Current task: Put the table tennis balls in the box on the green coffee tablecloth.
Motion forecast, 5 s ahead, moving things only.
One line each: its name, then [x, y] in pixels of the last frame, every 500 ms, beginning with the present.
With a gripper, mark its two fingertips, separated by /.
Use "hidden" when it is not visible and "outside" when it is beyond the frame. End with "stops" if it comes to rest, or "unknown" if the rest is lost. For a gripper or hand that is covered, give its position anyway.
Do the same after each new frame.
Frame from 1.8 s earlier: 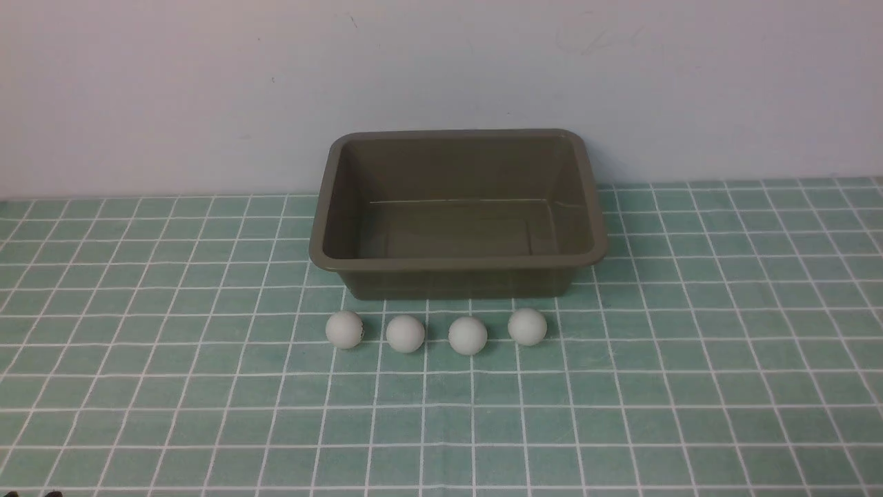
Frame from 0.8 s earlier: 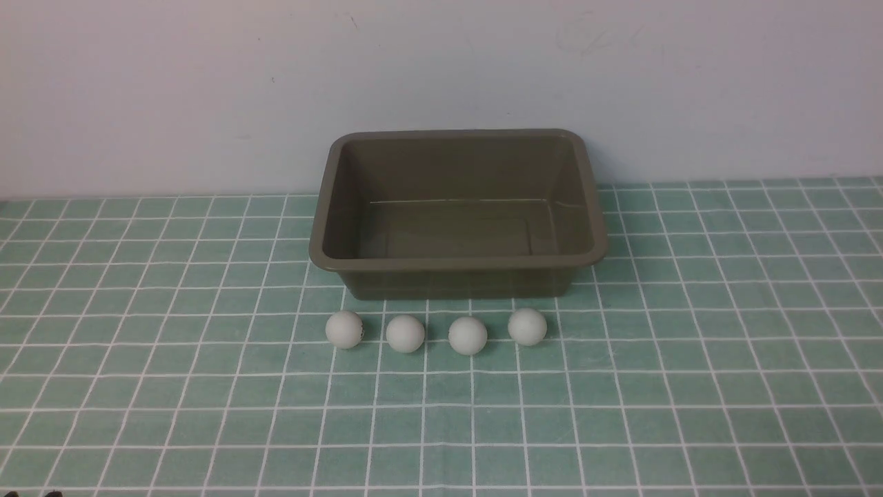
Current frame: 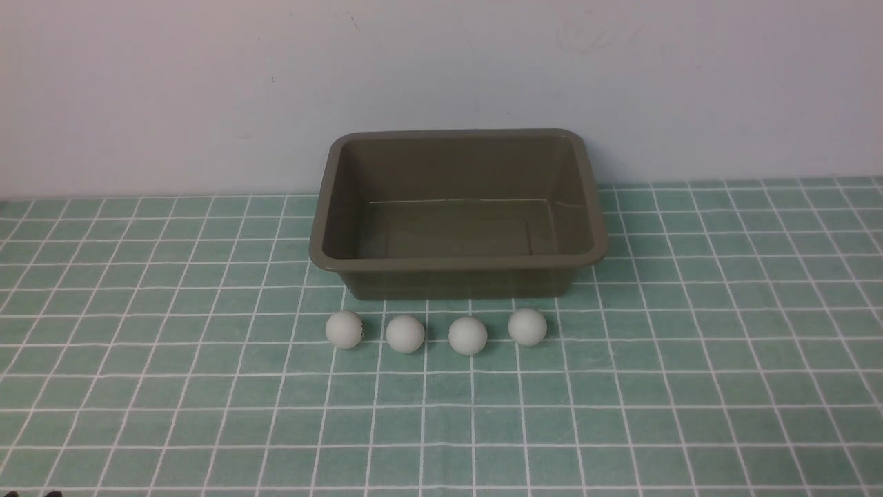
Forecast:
robot's left gripper: outside outside outside outside [27, 468]/[52, 460] [40, 454]/[62, 448] [101, 390]/[138, 400] [209, 263]/[255, 282] [284, 284]/[321, 298] [327, 309]/[364, 324] [326, 325]/[361, 340]

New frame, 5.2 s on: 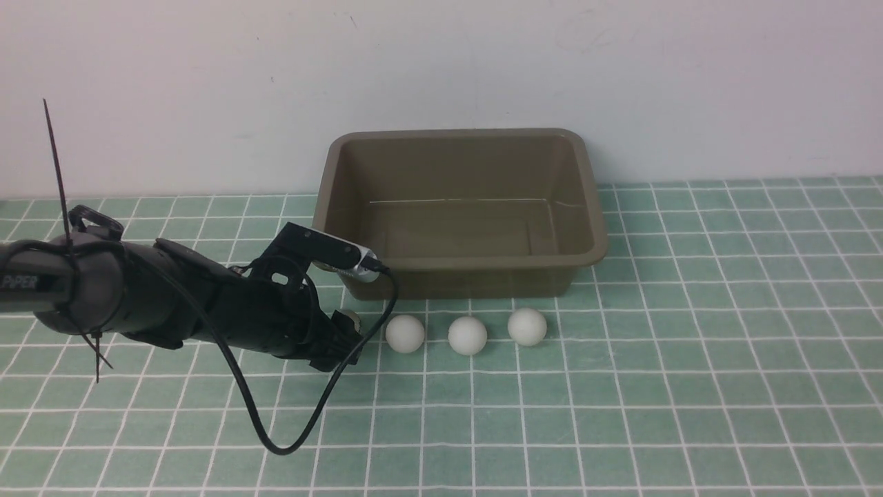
white table tennis ball: [344, 329] [374, 330] [410, 235] [404, 179] [410, 241] [421, 230] [442, 232] [440, 242] [432, 248] hidden hidden
white table tennis ball: [404, 333] [404, 333] [404, 333] [404, 333] [404, 333] [404, 333] [404, 333] [404, 333] [404, 333] hidden [424, 312]
robot's left gripper: [327, 334]/[361, 348] [352, 339]/[377, 351] [401, 259]/[425, 273] [393, 183]/[418, 202] [423, 158]/[448, 179] [354, 312]/[354, 312] [370, 344]/[370, 345] [372, 348]/[410, 364] [395, 332]/[429, 349] [411, 324]/[437, 336] [473, 303]/[497, 313]

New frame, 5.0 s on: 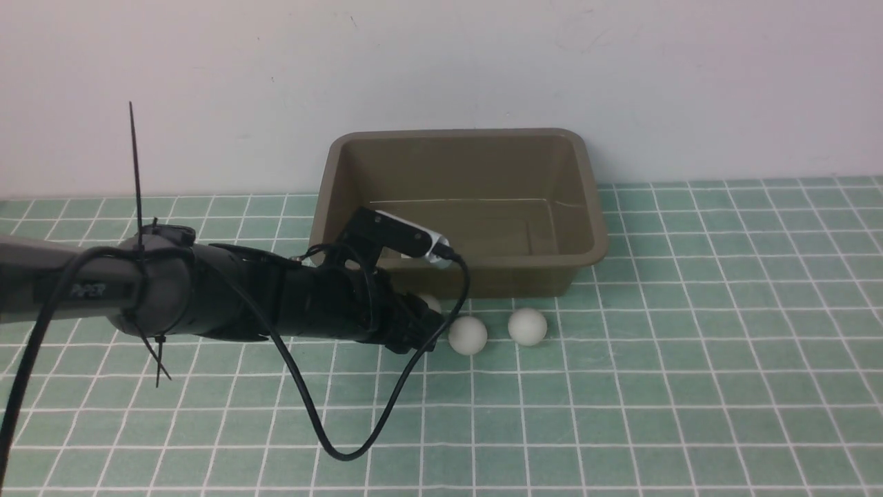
white table tennis ball: [424, 312] [504, 293] [457, 269] [411, 244] [399, 229] [387, 214] [375, 199] stops
robot's left gripper: [473, 303]/[497, 313] [434, 207]/[458, 227] [384, 172]/[422, 195] [453, 119]/[479, 143] [306, 239]/[326, 261] [296, 265]/[314, 284] stops
robot's right gripper: outside outside outside outside [854, 446]/outside [711, 352]/[735, 324] [557, 325]/[584, 302] [513, 323]/[549, 311] [493, 311]/[530, 302] [487, 312]/[523, 303] [489, 324]/[522, 316]

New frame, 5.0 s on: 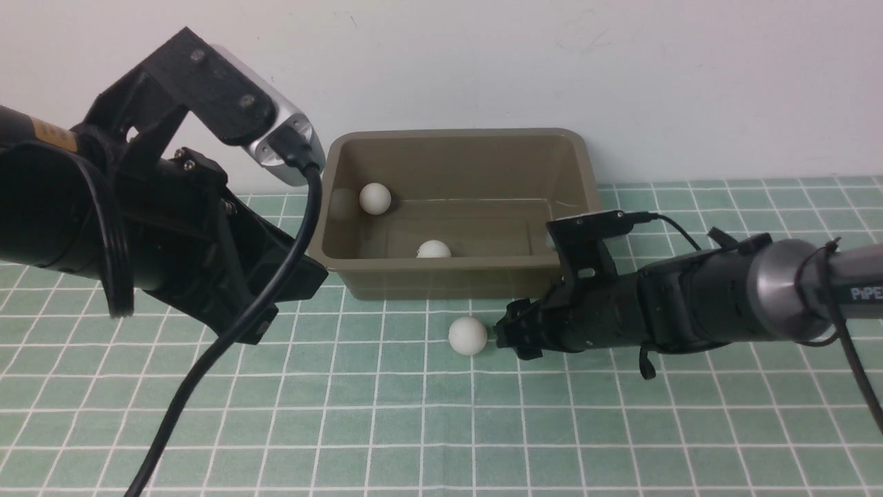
white table tennis ball: hidden hidden hidden hidden [523, 258] hidden [487, 269] stops
robot's left gripper: [301, 263]/[318, 283] [301, 263]/[318, 283] [301, 263]/[318, 283] [301, 264]/[318, 283] [300, 273]/[317, 293] [300, 274]/[317, 293] [299, 283]/[316, 303] [303, 289]/[320, 309] stops
robot's right gripper: [489, 324]/[522, 316] [532, 302]/[563, 294] [506, 205]/[538, 195] [484, 198]/[515, 190] [528, 108]/[576, 94] [513, 325]/[561, 286] [507, 378]/[553, 346] [443, 329]/[491, 304] [378, 272]/[413, 246] [439, 473]/[463, 433] [453, 335]/[486, 311]

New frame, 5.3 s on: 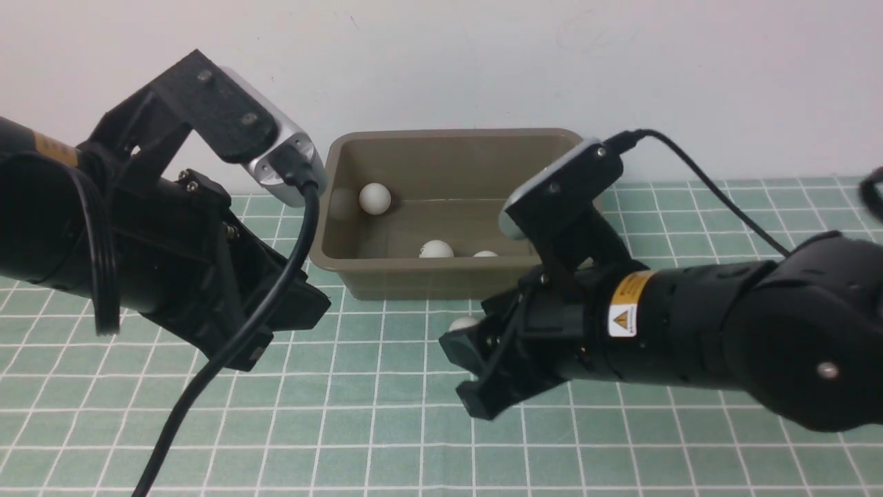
white table tennis ball: [468, 335] hidden hidden hidden hidden hidden hidden [439, 347] [414, 277] [524, 152] [524, 157]
robot's right gripper: [447, 329]/[480, 312] [449, 335]/[486, 321] [446, 334]/[483, 323] [445, 338]/[481, 328] [441, 334]/[476, 325] [432, 322]/[467, 312] [426, 351]/[460, 339] [424, 357]/[452, 340] [399, 278]/[430, 254] [544, 132]/[578, 122] [508, 173]/[538, 161]

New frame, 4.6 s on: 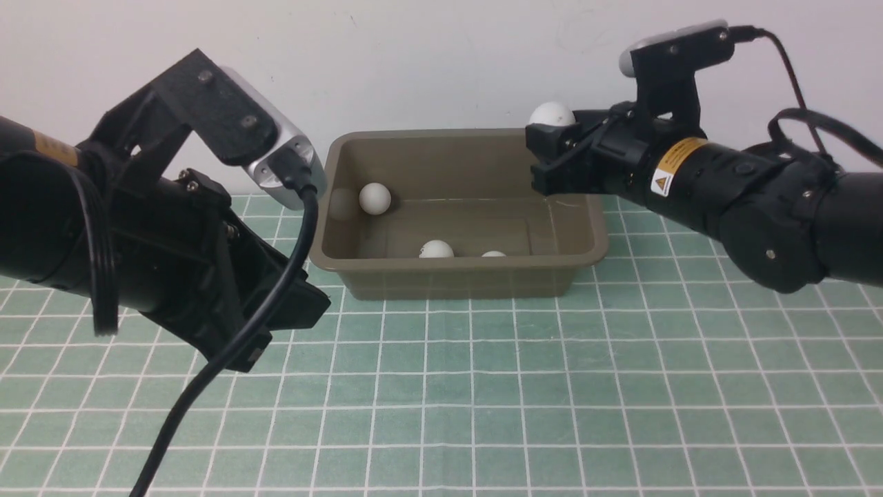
white table tennis ball: [552, 124] [522, 161] [510, 174] hidden [539, 200] stops
white table tennis ball: [493, 268] [493, 268] [488, 267] [470, 264] [466, 266] [473, 268] [490, 268] [496, 268] [494, 268] stops
robot's left gripper: [303, 292]/[319, 312] [303, 292]/[319, 313] [303, 292]/[319, 313] [304, 292]/[319, 312] [304, 292]/[320, 312] [317, 289]/[332, 310] [334, 284]/[349, 304] [351, 277]/[366, 298] [352, 277]/[366, 299] [352, 278]/[366, 300] [352, 293]/[365, 316]
robot's right gripper: [541, 134]/[574, 123] [506, 182]/[535, 169] [496, 178]/[536, 158] [575, 52]/[628, 21] [796, 42]/outside outside outside outside outside outside outside

